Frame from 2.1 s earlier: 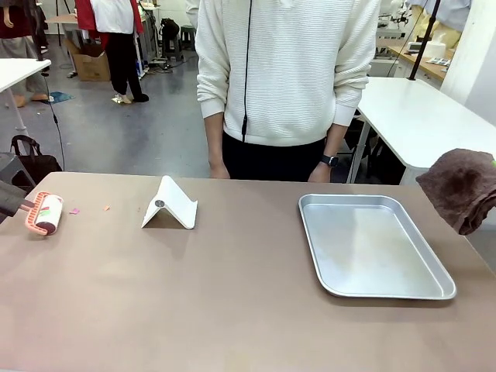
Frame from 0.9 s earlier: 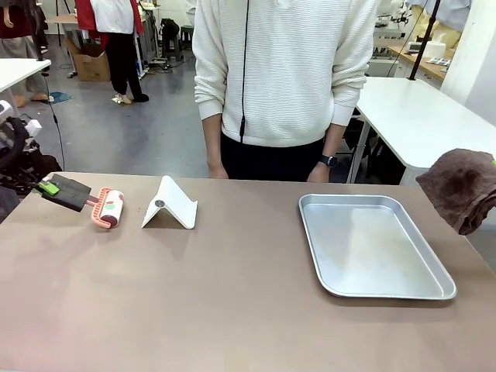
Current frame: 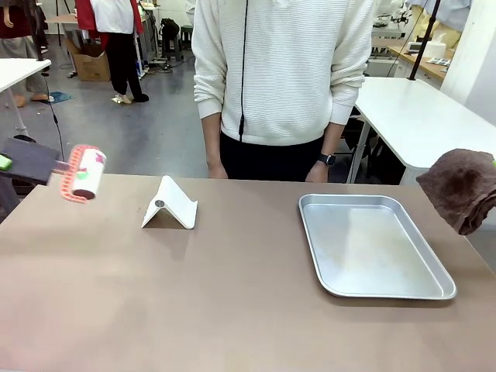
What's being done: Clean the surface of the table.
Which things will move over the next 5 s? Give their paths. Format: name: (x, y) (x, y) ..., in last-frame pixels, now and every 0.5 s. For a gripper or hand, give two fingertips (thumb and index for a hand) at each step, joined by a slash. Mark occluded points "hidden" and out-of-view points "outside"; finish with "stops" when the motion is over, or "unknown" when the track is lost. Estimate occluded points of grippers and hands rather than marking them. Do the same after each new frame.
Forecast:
pink lint roller with black handle: (56, 168) (23, 199) (20, 226) (22, 226) (22, 226) (22, 226) (71, 169) (147, 154) (178, 175) stops
brown folded towel: (460, 189) (460, 189) (460, 189) (460, 189) (460, 189) (460, 189) (384, 171) (307, 185) (267, 207) (263, 209) (258, 211)
pink paper scrap: (100, 158) (57, 181) (50, 206) (53, 206) (53, 206) (53, 207) (123, 161) (192, 151) (215, 177) (212, 177) (209, 176)
hand on the left: (227, 184)/(222, 194) (227, 184)/(222, 193) (227, 183)/(222, 192) (227, 182)/(222, 191) (226, 181)/(222, 189) (226, 179)/(222, 188) (225, 178)/(220, 186) stops
hand on the right: (306, 185)/(311, 195) (305, 184)/(310, 195) (304, 184)/(308, 194) (303, 184)/(308, 193) (301, 183)/(307, 191) (301, 181)/(306, 190) stops
robot's left gripper: (15, 169)/(15, 173) outside outside outside outside outside (0, 170)/(1, 175) (115, 138)/(112, 143) (147, 165)/(143, 168) (145, 159)/(141, 162) (160, 163)/(155, 167)
robot's right gripper: (493, 167)/(494, 166) (493, 167)/(494, 166) (493, 167)/(494, 166) (493, 167)/(494, 166) (493, 167)/(494, 166) (492, 167)/(494, 166) (409, 151)/(410, 150) (308, 167)/(308, 166) (271, 194)/(271, 193) (272, 196)/(272, 195) (260, 194)/(260, 193)

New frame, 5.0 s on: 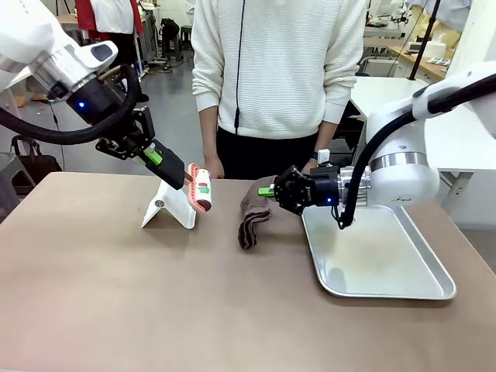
pink lint roller with black handle: (181, 177) (177, 185) (173, 191) (176, 190) (176, 188) (174, 192) stops
brown folded towel: (258, 211) (253, 219) (255, 226) (252, 227) (250, 227) (250, 227) (249, 227) (249, 228) (255, 227) (269, 229) (269, 229)
pink paper scrap: (209, 176) (205, 186) (200, 195) (201, 191) (201, 190) (199, 194) stops
robot's left gripper: (160, 163)/(155, 167) (158, 170)/(153, 173) (155, 175)/(150, 178) (160, 174)/(155, 177) (160, 172)/(156, 175) (157, 176)/(152, 178) (164, 170)/(141, 182) (163, 166)/(136, 181) (150, 154)/(120, 171) (121, 157)/(92, 178) (66, 185)/(54, 213)
robot's right gripper: (260, 194)/(260, 193) (255, 203)/(255, 202) (266, 219)/(266, 218) (260, 225)/(259, 224) (258, 225)/(257, 224) (257, 224)/(256, 223) (263, 232)/(253, 214) (267, 234)/(253, 209) (272, 226)/(254, 200) (295, 213)/(273, 187) (344, 212)/(335, 175)

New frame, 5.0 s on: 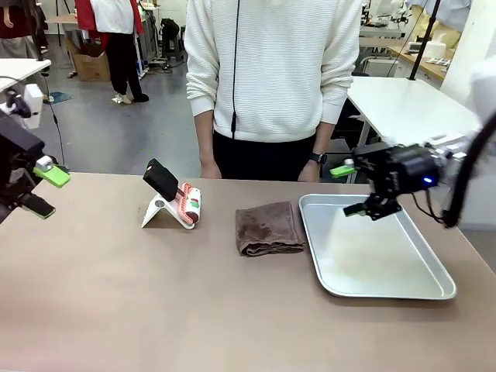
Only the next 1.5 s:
robot's left gripper: (66, 185)/(54, 213) (40, 136)/(45, 179) (59, 138)/(59, 179) (50, 131)/(52, 174)
robot's right gripper: (344, 212)/(335, 175) (402, 214)/(421, 172) (405, 219)/(424, 179) (404, 219)/(424, 179)

